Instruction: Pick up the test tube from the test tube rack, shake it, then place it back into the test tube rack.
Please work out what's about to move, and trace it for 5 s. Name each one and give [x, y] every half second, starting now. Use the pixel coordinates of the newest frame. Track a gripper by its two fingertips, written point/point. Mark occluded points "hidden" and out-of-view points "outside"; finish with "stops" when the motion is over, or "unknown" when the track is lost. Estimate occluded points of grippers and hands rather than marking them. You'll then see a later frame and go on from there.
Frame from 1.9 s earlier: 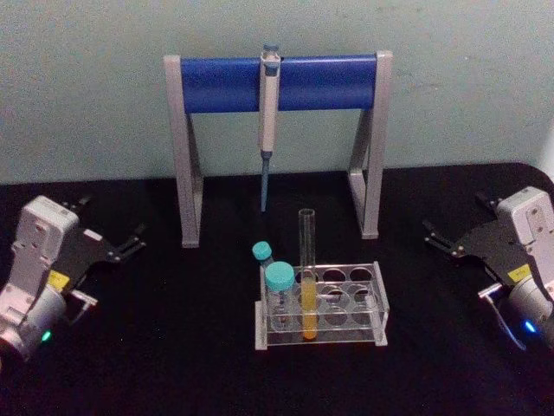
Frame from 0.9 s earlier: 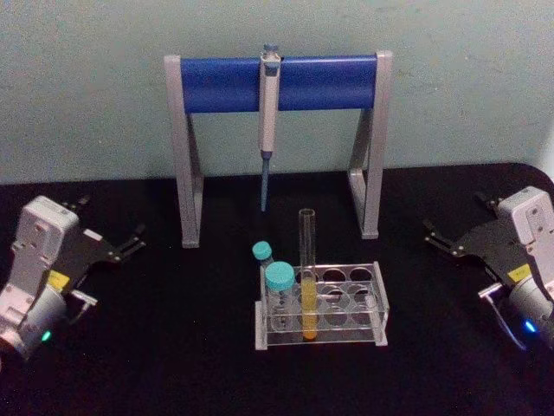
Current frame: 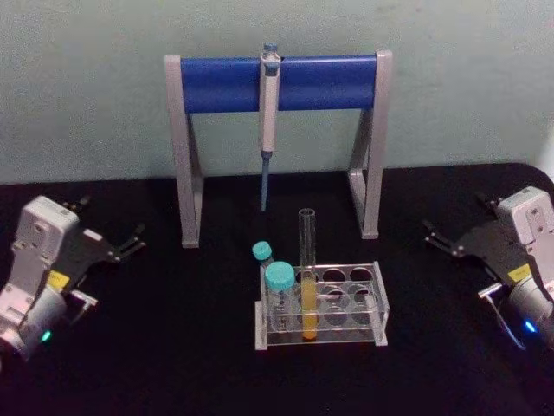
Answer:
robot's right gripper: [430, 222]/[479, 195] [427, 224]/[476, 196] [389, 248]/[434, 221] [342, 276]/[379, 244] [314, 271]/[348, 237] [296, 261]/[329, 227] [289, 262]/[322, 228] [290, 261]/[321, 229] [297, 252]/[313, 236] [303, 248]/[311, 240] [304, 248]/[312, 240]

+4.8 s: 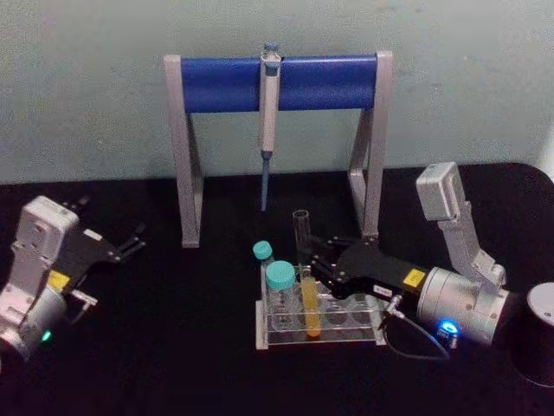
glass test tube with orange liquid: [307, 273] [312, 266] [316, 258] [323, 241] [332, 207] [341, 185] [343, 180] [352, 195] [346, 206] [329, 193] [351, 180]
robot's right gripper: [303, 248]/[311, 240] [308, 246]/[316, 238] [316, 247]/[324, 237] [320, 226]/[329, 217] [336, 186]/[346, 177] [347, 162]/[356, 154] [342, 160]/[351, 152] [369, 164]/[379, 156] [344, 196]/[354, 187] [330, 168]/[339, 160] [355, 159]/[365, 152]

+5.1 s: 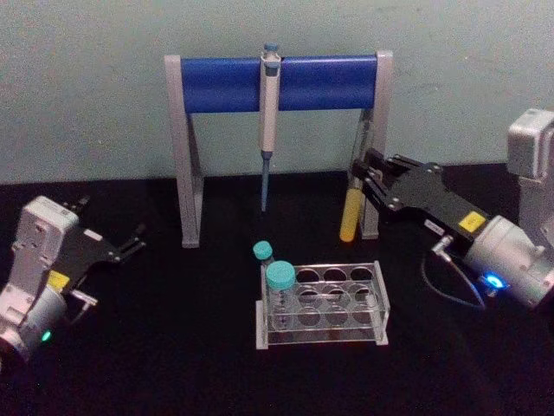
glass test tube with orange liquid: [357, 180] [357, 220] [325, 199] [344, 190] [352, 184] [341, 184] [331, 183] [336, 182] [342, 182] [335, 206] [328, 231]
robot's right gripper: [362, 161]/[372, 154] [360, 200]/[370, 191] [328, 177]/[337, 169] [343, 164]/[353, 157] [375, 173]/[385, 165] [342, 196]/[351, 187] [335, 162]/[345, 154] [346, 156]/[356, 149] [346, 162]/[356, 154] [344, 184]/[354, 175] [332, 209]/[340, 200]

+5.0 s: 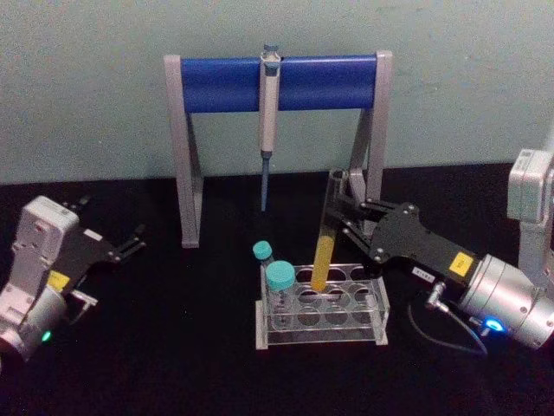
glass test tube with orange liquid: [328, 231] [322, 239] [318, 246] [314, 253] [311, 262] [311, 272] [312, 276] [308, 274] stops
robot's right gripper: [332, 209]/[340, 200] [325, 221]/[333, 211] [320, 225]/[328, 215] [317, 233]/[325, 224] [311, 242]/[319, 233] [311, 252]/[319, 243] [312, 256]/[320, 247] [307, 260]/[322, 244] [299, 269]/[330, 235] [298, 265]/[332, 226] [366, 172]/[415, 142]

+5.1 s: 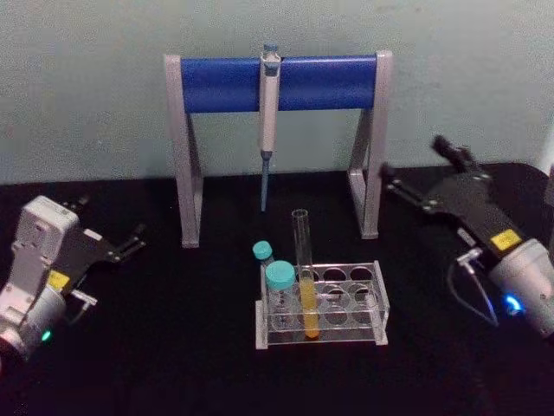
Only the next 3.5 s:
robot's right gripper: [394, 164]/[447, 139] [419, 234]/[473, 219] [404, 273]/[454, 257] stops

